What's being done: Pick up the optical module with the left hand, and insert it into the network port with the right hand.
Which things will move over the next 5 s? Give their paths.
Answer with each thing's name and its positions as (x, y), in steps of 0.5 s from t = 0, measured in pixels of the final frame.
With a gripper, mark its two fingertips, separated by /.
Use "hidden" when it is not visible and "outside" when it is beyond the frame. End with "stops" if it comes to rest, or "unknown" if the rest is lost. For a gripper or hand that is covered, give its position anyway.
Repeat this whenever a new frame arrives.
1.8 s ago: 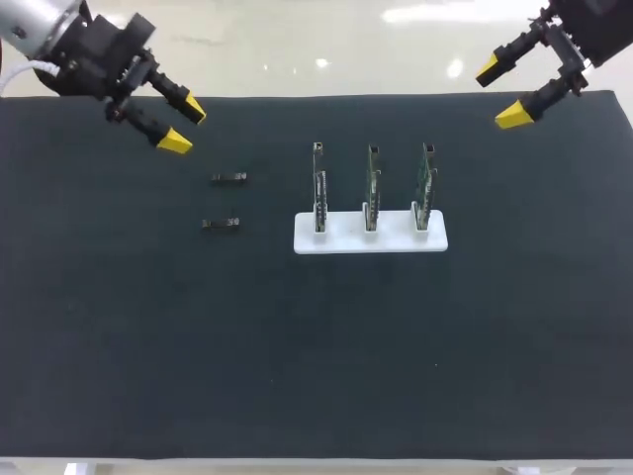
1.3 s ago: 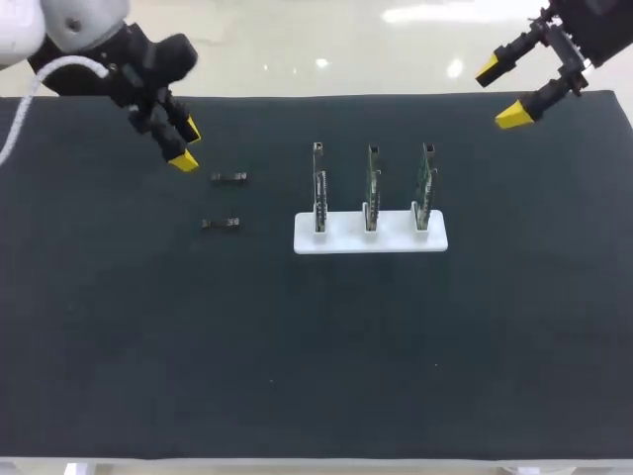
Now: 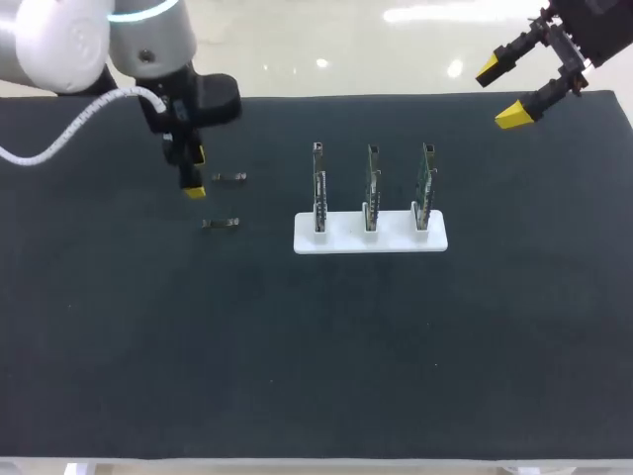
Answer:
small metal optical module: (221, 224) (221, 224) (221, 224) (221, 224) (222, 220) (224, 214) (227, 208) (225, 173) (213, 142) (209, 139) (248, 119)
robot's left gripper: (197, 158)/(197, 199) (207, 178)/(205, 218) (211, 195)/(207, 235) (211, 203)/(206, 244) (210, 212)/(205, 245) (210, 216)/(205, 246) (212, 216)/(210, 234) (213, 169)/(209, 186) (205, 140)/(199, 158) (201, 144)/(195, 162) (246, 121)/(242, 139)

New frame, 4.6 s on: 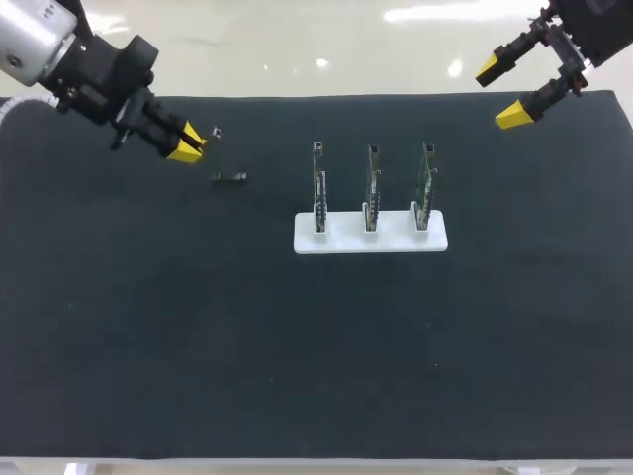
small metal optical module: (209, 140) (257, 114) (288, 104) (306, 104) (318, 103) stops
robot's left gripper: (201, 144)/(195, 162) (258, 119)/(254, 137) (297, 114)/(294, 132) (318, 109)/(317, 128) stops
robot's right gripper: (499, 123)/(481, 84) (499, 123)/(481, 84) (499, 123)/(481, 84) (499, 123)/(481, 84) (499, 123)/(481, 84) (482, 109)/(468, 71) (407, 100)/(405, 63) (361, 100)/(363, 61) (331, 99)/(336, 61) (306, 113)/(316, 74) (317, 120)/(323, 89)

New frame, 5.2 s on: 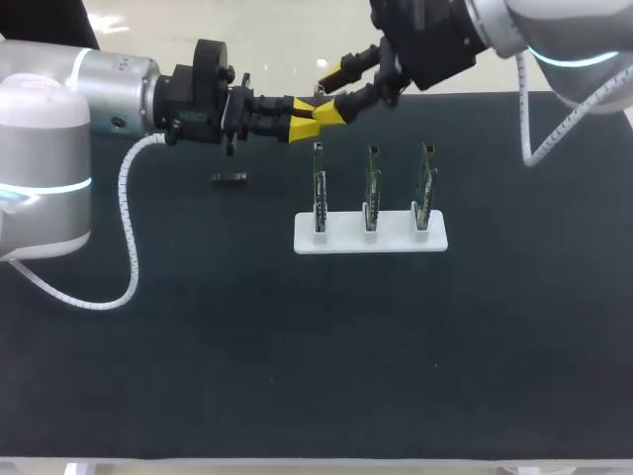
small metal optical module: (318, 103) (318, 103) (318, 103) (318, 103) (318, 103) (317, 104) (323, 106) (333, 109) (342, 113) (374, 120) (379, 125)
robot's left gripper: (320, 112)/(318, 131) (320, 112)/(318, 131) (320, 112)/(318, 131) (320, 112)/(318, 131) (320, 111)/(318, 132) (319, 103)/(314, 147) (250, 97)/(238, 139) (225, 94)/(209, 135) (223, 89)/(203, 127) stops
robot's right gripper: (319, 118)/(324, 89) (320, 110)/(323, 92) (319, 107)/(322, 89) (317, 100)/(319, 93) (316, 99)/(317, 93) (315, 99)/(316, 93) (319, 99)/(320, 93) (325, 96)/(326, 90) (343, 99)/(343, 94) (375, 110)/(374, 104) (380, 115)/(378, 109)

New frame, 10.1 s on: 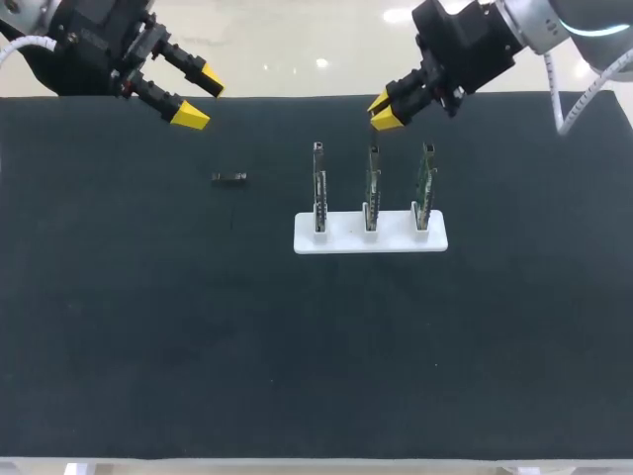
small metal optical module: (374, 131) (373, 131) (373, 132) (373, 133) (374, 135) (373, 149) (373, 156) stops
robot's right gripper: (375, 124)/(374, 117) (374, 124)/(372, 117) (375, 125)/(373, 118) (377, 127)/(376, 120) (378, 130)/(377, 123) (378, 136)/(374, 118) (378, 138)/(376, 123) (373, 138)/(373, 137) (373, 141)/(373, 141) (374, 138)/(374, 137) (429, 126)/(429, 125)

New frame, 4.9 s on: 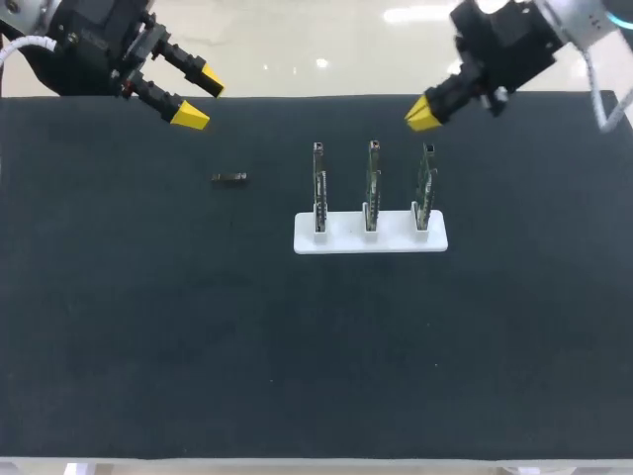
robot's left gripper: (223, 88)/(203, 127) (223, 88)/(203, 127) (223, 88)/(203, 127) (223, 88)/(203, 127) (223, 88)/(203, 127) (223, 88)/(203, 127) (223, 89)/(203, 127) (197, 80)/(180, 119) (212, 78)/(200, 115) (219, 79)/(206, 114) (212, 98)/(199, 132)
robot's right gripper: (411, 125)/(411, 124) (507, 128)/(507, 128) (540, 125)/(538, 121) (549, 140)/(531, 107) (552, 145)/(528, 102) stops

